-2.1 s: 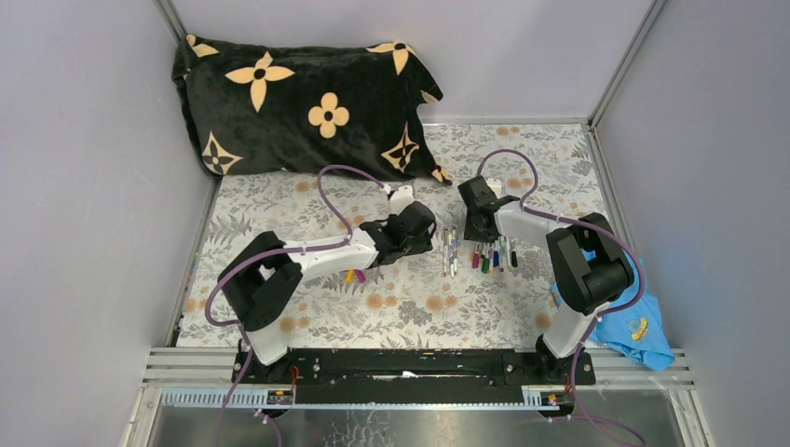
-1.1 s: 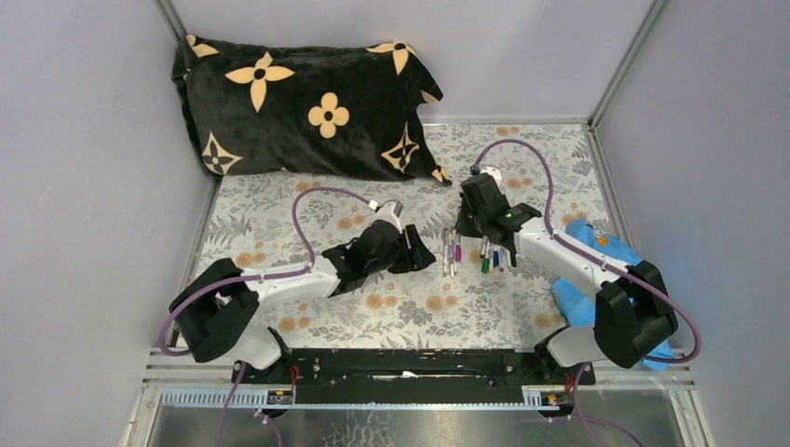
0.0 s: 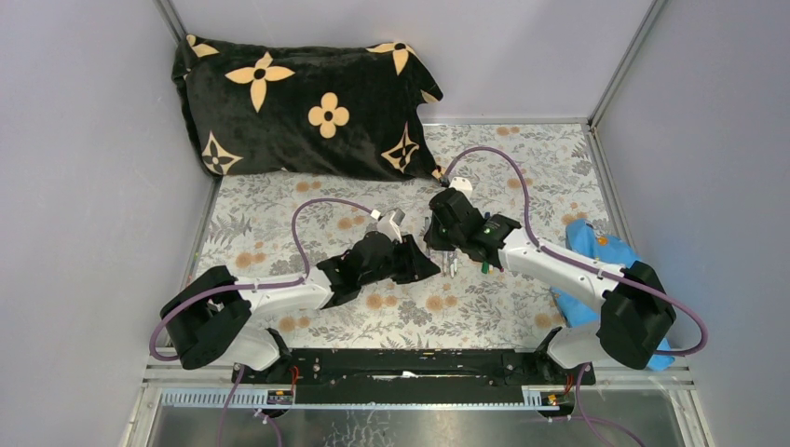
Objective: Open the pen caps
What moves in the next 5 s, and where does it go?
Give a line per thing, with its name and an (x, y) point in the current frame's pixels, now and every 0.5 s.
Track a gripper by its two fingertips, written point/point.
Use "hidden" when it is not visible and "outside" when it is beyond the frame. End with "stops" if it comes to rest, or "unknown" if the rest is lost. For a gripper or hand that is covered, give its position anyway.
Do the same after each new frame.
white pen with magenta tip: (428, 240) (428, 240) (428, 240) (428, 240) (427, 238) (426, 237) hidden (450, 236) (451, 242) (456, 247) (461, 250)
robot's left gripper: (433, 269)/(439, 268) (434, 268)/(434, 268) (433, 272)/(433, 272) (435, 269)/(435, 269) (434, 267)/(434, 267) (431, 282)/(431, 282) (409, 299)/(409, 299) (367, 266)/(367, 266) (348, 262)/(354, 260) (345, 262)/(355, 257) (344, 253)/(363, 244)
robot's right gripper: (428, 238)/(428, 238) (427, 236)/(428, 236) (426, 240)/(429, 240) (424, 242)/(429, 243) (424, 240)/(424, 240) (423, 226)/(424, 226) (438, 189)/(439, 189) (453, 227)/(454, 227) (456, 235)/(456, 235) (461, 244)/(462, 244) (459, 248)/(465, 248)

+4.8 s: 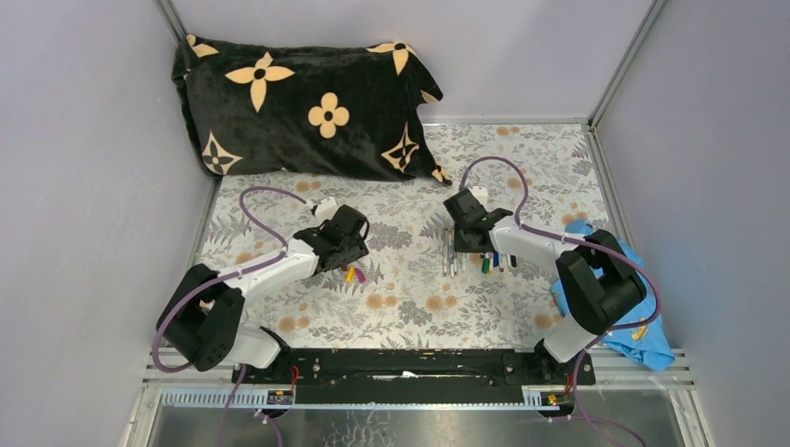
white pen with blue tip: (483, 236) (483, 236) (483, 236) (483, 236) (482, 236) (481, 236) (481, 236) (481, 236) (479, 236) (481, 239) (463, 240)
thin white uncapped pen: (444, 252) (432, 252) (419, 251) (417, 251) (418, 251) (429, 251) stops
thin white uncapped pen: (451, 253) (443, 253) stops
robot's left gripper: (345, 256)/(360, 249) (347, 248)/(366, 239) (362, 244)/(379, 236) (390, 243)/(395, 242) (404, 247)/(408, 247) (417, 247)/(421, 247) (423, 248)/(427, 247) (424, 248)/(428, 248) (424, 248)/(431, 247) (409, 248)/(429, 244) (406, 237)/(427, 232)
robot's right gripper: (462, 246)/(466, 246) (460, 248)/(468, 248) (473, 233)/(481, 234) (481, 230)/(488, 231) (486, 231)/(491, 232) (487, 230)/(492, 231) (483, 230)/(488, 230) (480, 228)/(485, 229) (479, 231)/(483, 231) (481, 232)/(481, 232) (463, 234)/(463, 234)

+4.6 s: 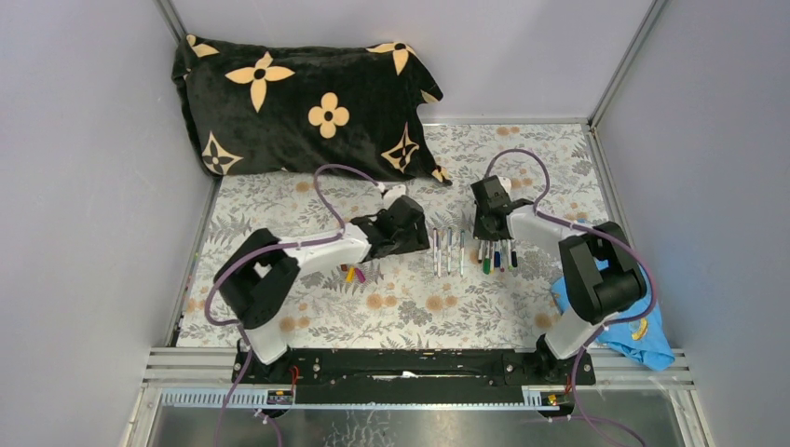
white pen with blue tip: (481, 240) (457, 243) (437, 260) (429, 268) (427, 268) (425, 269) (423, 271) (424, 277) (431, 273) (448, 257) (453, 255)
blue pen cap: hidden (452, 222) (429, 237) (423, 246) hidden hidden hidden hidden hidden hidden (349, 261)
robot's left gripper: (404, 244)/(425, 240) (409, 242)/(429, 236) (414, 247)/(432, 238) (417, 249)/(426, 244) (417, 246)/(419, 245) (416, 248)/(417, 247) (416, 245)/(418, 244) (393, 209)/(395, 208) (364, 222)/(366, 221) (351, 247)/(352, 246) (348, 251)/(354, 248)
robot's right gripper: (482, 235)/(482, 235) (455, 239)/(455, 239) (431, 257)/(431, 257) (423, 264)/(423, 264) (420, 265)/(420, 265) (414, 267)/(417, 266) (413, 267)/(413, 267) (416, 279)/(416, 279) (423, 265)/(423, 265) (446, 249)/(446, 249) (452, 251)/(452, 251)

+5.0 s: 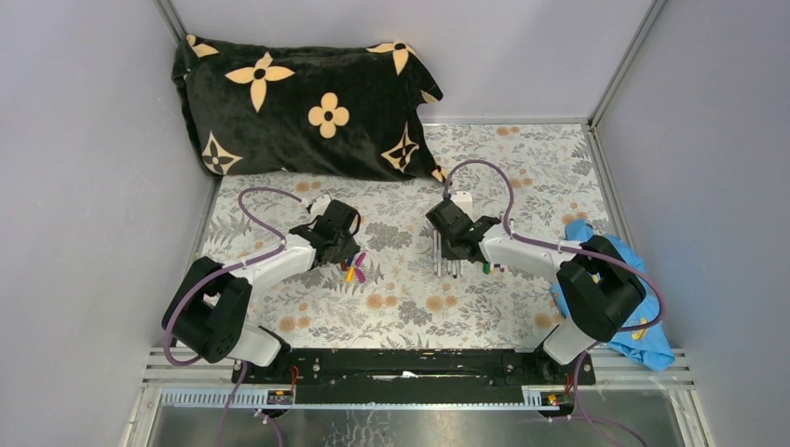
white pen with green tip: (488, 249) (488, 249) (488, 249) (488, 249) (488, 249) (487, 248) (485, 244) (480, 241) (450, 238) (431, 235) (426, 235)
green pen cap: (485, 265) (485, 265) (485, 265) (485, 265) (485, 265) (484, 264) (482, 260) (477, 257) (447, 256) (429, 253) (426, 254)
robot's left gripper: (348, 251)/(354, 248) (347, 250)/(355, 246) (346, 246)/(356, 240) (353, 239)/(363, 234) (358, 237)/(367, 232) (355, 239)/(372, 230) (354, 240)/(375, 228) (370, 244)/(393, 233) (406, 254)/(426, 251) (423, 264)/(441, 263) (431, 259)/(437, 259)
robot's right gripper: (452, 250)/(452, 250) (452, 248)/(457, 248) (454, 242)/(461, 242) (473, 236)/(481, 237) (481, 243)/(489, 244) (482, 245)/(489, 245) (485, 243)/(485, 243) (484, 232)/(484, 232) (450, 230)/(450, 230) (430, 233)/(430, 233) (426, 235)/(426, 235)

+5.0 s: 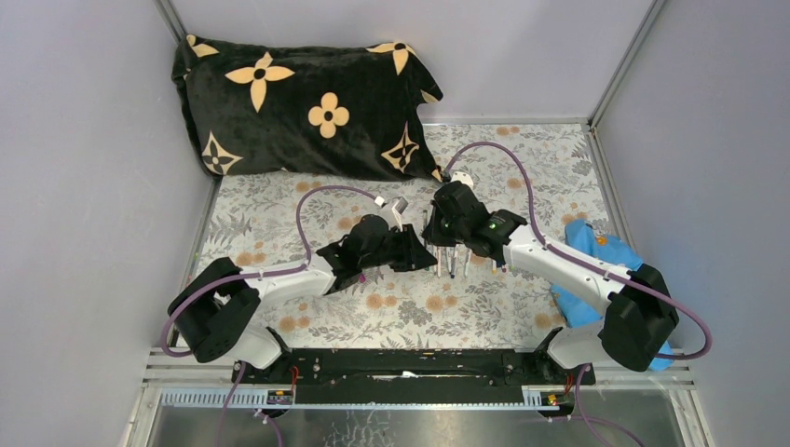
white pen with green tip: (426, 235) (426, 235) (425, 237) (425, 231) (439, 209) (453, 233) (459, 247) (462, 252) stops
green pen cap: (426, 254) hidden hidden hidden hidden hidden hidden (373, 265) stops
robot's left gripper: (432, 259)/(436, 258) (433, 259)/(433, 259) (435, 263)/(435, 263) (433, 274)/(433, 274) (422, 284)/(422, 284) (381, 257)/(381, 257) (368, 261)/(373, 259) (361, 263)/(380, 254) (360, 257)/(384, 245) (373, 252)/(397, 242) (388, 250)/(412, 242)
robot's right gripper: (426, 235)/(426, 235) (424, 233)/(426, 234) (426, 235)/(426, 235) (422, 229)/(422, 229) (439, 193)/(439, 193) (456, 235)/(456, 235) (460, 242)/(460, 242) (463, 246)/(464, 246) (463, 247)/(468, 247) (479, 232)/(486, 232) (491, 238)/(498, 238)

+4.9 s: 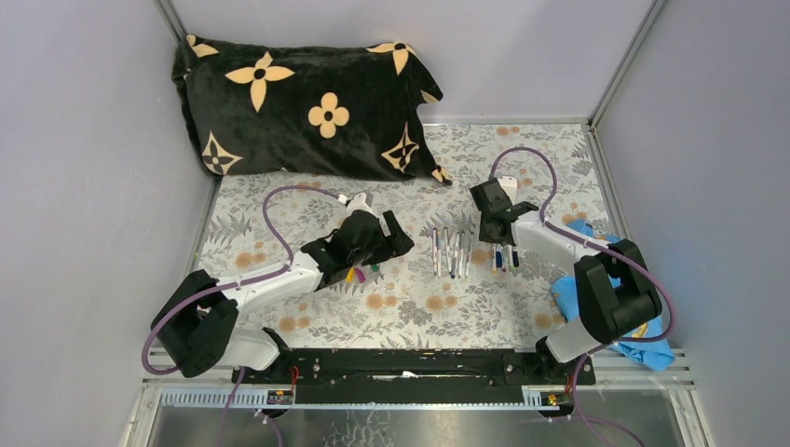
white pen with yellow cap: (492, 246) (492, 246) (492, 246) (490, 247) (476, 246) (458, 245) (436, 267) (424, 277) stops
robot's left gripper: (387, 250)/(412, 242) (390, 248)/(414, 241) (390, 250)/(414, 242) (390, 251)/(414, 243) (391, 252)/(416, 244) (406, 252)/(427, 242) (414, 250)/(432, 238) (417, 246)/(427, 239) (419, 245)/(421, 243) (419, 245)/(419, 245) (414, 241)/(414, 241)
robot's right gripper: (490, 235)/(497, 236) (491, 240)/(497, 241) (489, 243)/(495, 244) (489, 246)/(491, 247) (487, 245)/(487, 245) (456, 246)/(456, 246) (432, 264)/(432, 264) (421, 270)/(421, 270) (419, 269)/(419, 269) stops

